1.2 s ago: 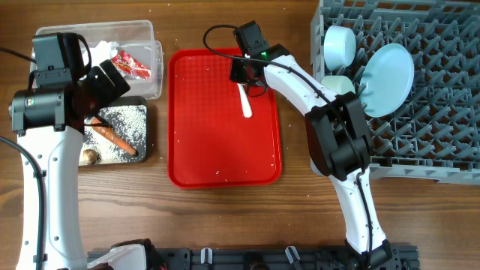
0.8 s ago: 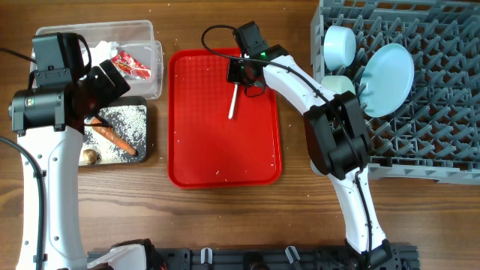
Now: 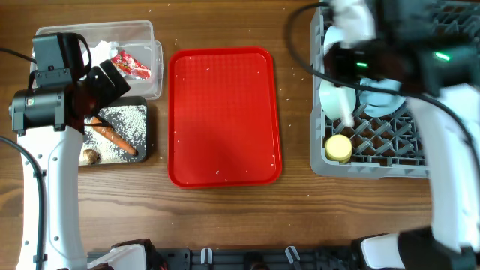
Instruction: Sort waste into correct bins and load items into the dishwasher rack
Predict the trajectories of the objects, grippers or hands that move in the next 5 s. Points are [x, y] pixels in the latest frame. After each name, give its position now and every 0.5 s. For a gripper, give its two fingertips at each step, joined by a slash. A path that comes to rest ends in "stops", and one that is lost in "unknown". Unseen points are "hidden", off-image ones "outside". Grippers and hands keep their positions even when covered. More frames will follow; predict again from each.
white plastic utensil: [341, 93] [408, 111] [409, 137] hidden hidden hidden hidden hidden hidden hidden hidden
robot's left gripper: [78, 105]/[116, 80] [78, 105]/[116, 80] [78, 105]/[116, 80] [78, 105]/[116, 80] [78, 105]/[116, 80] [78, 105]/[116, 80] [78, 105]/[116, 80] [78, 105]/[116, 80] [78, 105]/[116, 80] [78, 105]/[116, 80] [86, 116]/[122, 93]
robot's right gripper: [330, 60]/[332, 60] [455, 88]/[457, 89] [433, 129]/[434, 131] [422, 120]/[431, 142] [381, 90]/[412, 108] [337, 154]/[375, 148] [326, 134]/[360, 120] [330, 143]/[365, 140] [334, 140]/[370, 135] stops

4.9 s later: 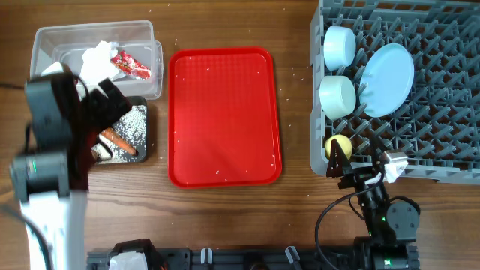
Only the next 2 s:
robot's left gripper: [80, 115]/[117, 90] [123, 140]/[154, 131] [121, 146]/[153, 139] stops

